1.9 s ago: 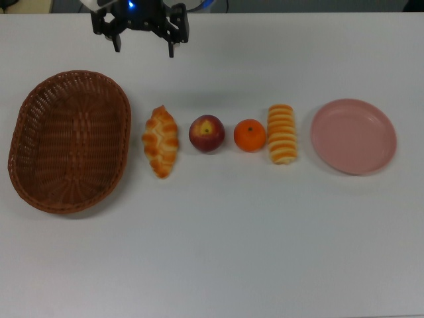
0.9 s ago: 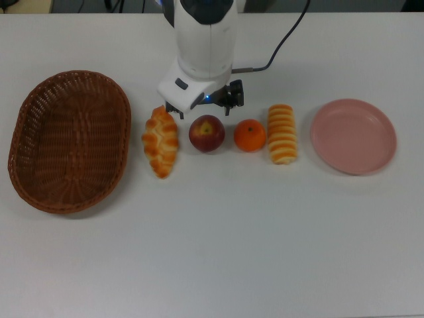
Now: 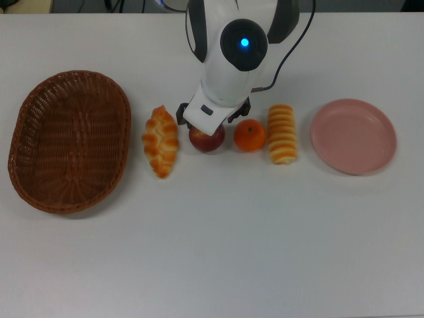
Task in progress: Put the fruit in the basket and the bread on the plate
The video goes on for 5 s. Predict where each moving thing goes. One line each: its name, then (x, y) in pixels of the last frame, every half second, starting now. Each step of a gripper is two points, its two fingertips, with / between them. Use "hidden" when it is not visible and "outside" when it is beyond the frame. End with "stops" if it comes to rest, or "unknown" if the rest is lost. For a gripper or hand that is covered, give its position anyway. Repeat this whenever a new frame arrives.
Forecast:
red apple: (207, 133) (205, 134) (208, 134) (209, 136) (192, 130) (138, 119) (94, 128) (93, 128) (89, 120) (98, 137) (97, 134)
gripper: (190, 125)/(227, 120) (191, 126)/(219, 122) (192, 127)/(223, 122) (192, 130)/(222, 124) (181, 132)/(214, 128) (106, 98)/(145, 103) (78, 116)/(114, 122) (80, 115)/(121, 122) (133, 108)/(174, 109) (148, 110)/(184, 109) (150, 111)/(183, 109)

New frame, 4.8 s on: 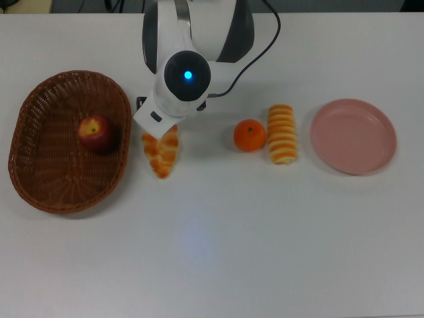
pointed braided bread: (160, 141) (160, 141) (160, 141) (165, 142) (232, 131) (311, 110) (325, 119) stops
gripper: (150, 110)/(185, 109) (151, 115)/(183, 113) (153, 125)/(174, 125) (164, 125)/(168, 125) (224, 110)/(228, 109) (304, 90)/(308, 89) (315, 94)/(326, 91) (295, 98)/(325, 92) (229, 109)/(266, 107) (227, 117)/(261, 115) (226, 128)/(249, 126)

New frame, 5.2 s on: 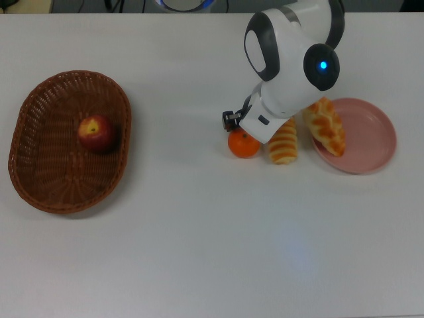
orange: (244, 142) (244, 142) (236, 144) (219, 144) (146, 143) (78, 153) (88, 168) stops
gripper: (228, 128)/(245, 126) (224, 134)/(255, 126) (223, 155)/(251, 148) (216, 158)/(244, 152) (106, 146)/(144, 148) (60, 157)/(96, 161) (69, 158)/(111, 162) (179, 151)/(219, 144) (242, 139)/(277, 126) (265, 136)/(296, 121) (267, 128)/(292, 120)

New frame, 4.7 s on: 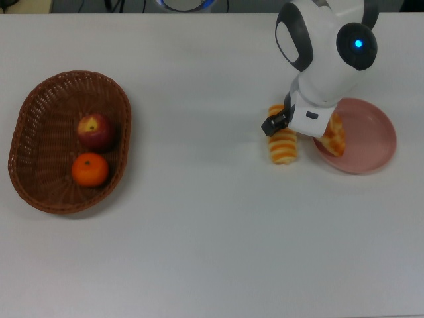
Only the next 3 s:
striped bread roll: (282, 134) (284, 133) (281, 128) (318, 115) (363, 112) (364, 128) (362, 131)
gripper: (270, 133)/(296, 119) (270, 126)/(290, 121) (274, 120)/(280, 118) (314, 100)/(320, 98) (362, 96)/(370, 91) (352, 122)/(367, 117) (344, 109)/(381, 102)

